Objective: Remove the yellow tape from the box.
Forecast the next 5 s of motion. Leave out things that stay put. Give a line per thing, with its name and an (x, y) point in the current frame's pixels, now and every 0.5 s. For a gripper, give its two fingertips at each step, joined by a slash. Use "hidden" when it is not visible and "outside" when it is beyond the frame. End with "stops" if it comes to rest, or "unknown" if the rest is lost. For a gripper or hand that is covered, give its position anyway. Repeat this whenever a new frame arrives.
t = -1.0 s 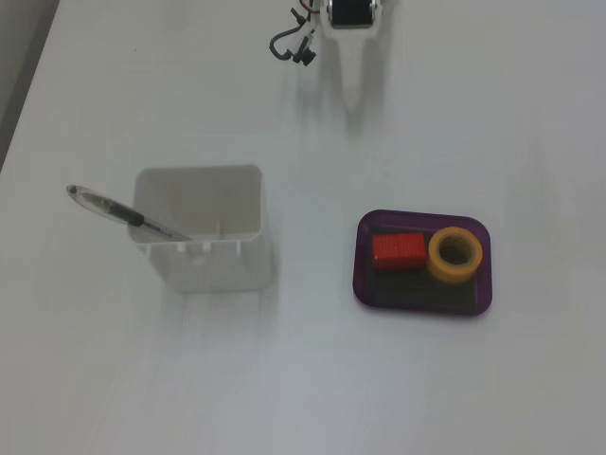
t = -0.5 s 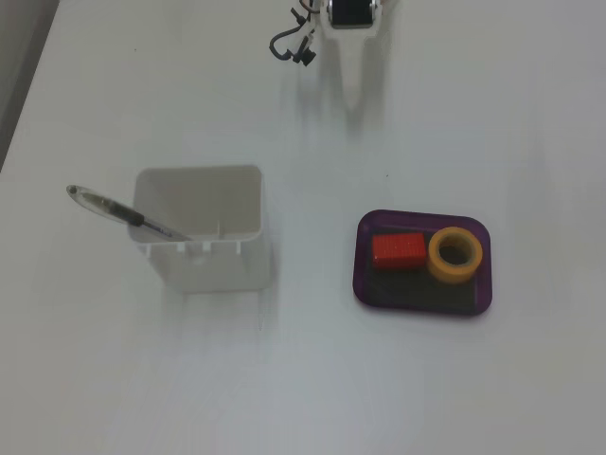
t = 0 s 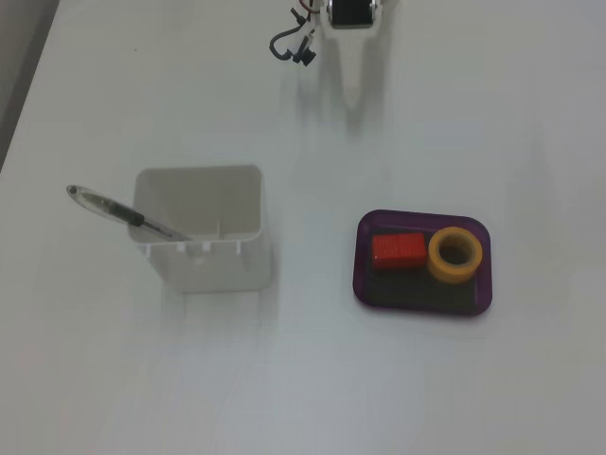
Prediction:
yellow tape roll: (454, 255) (454, 255) (454, 255) (454, 255) (454, 255) (454, 255) (454, 255) (458, 246) (462, 235) (467, 218) (472, 200)
gripper: (348, 105)/(348, 106) (348, 105)/(348, 106) (348, 105)/(348, 106) (351, 103)/(351, 104) (364, 86)/(364, 86) (474, 170)/(484, 185) (461, 209)/(469, 228) (458, 215)/(466, 230) (459, 214)/(460, 217) (459, 214)/(459, 215) (477, 215)/(477, 215)

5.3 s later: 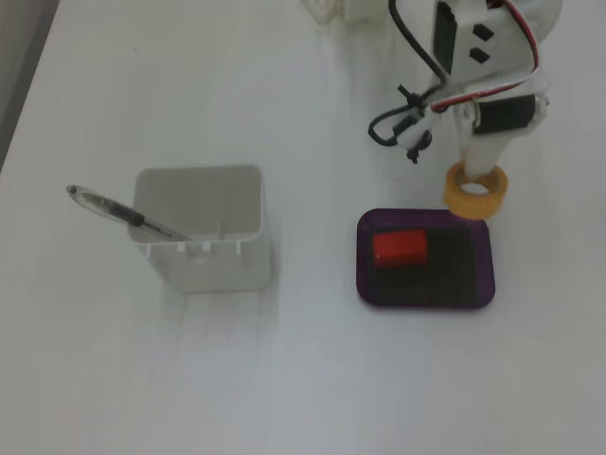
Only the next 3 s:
yellow tape roll: (475, 190) (437, 167) (411, 151) (406, 145) stops
gripper: (471, 174)/(471, 175) (434, 138)/(434, 138) (409, 129)/(410, 129) (407, 130)/(407, 130) (402, 119)/(407, 137) (428, 64)/(434, 66) (377, 44)/(377, 39)

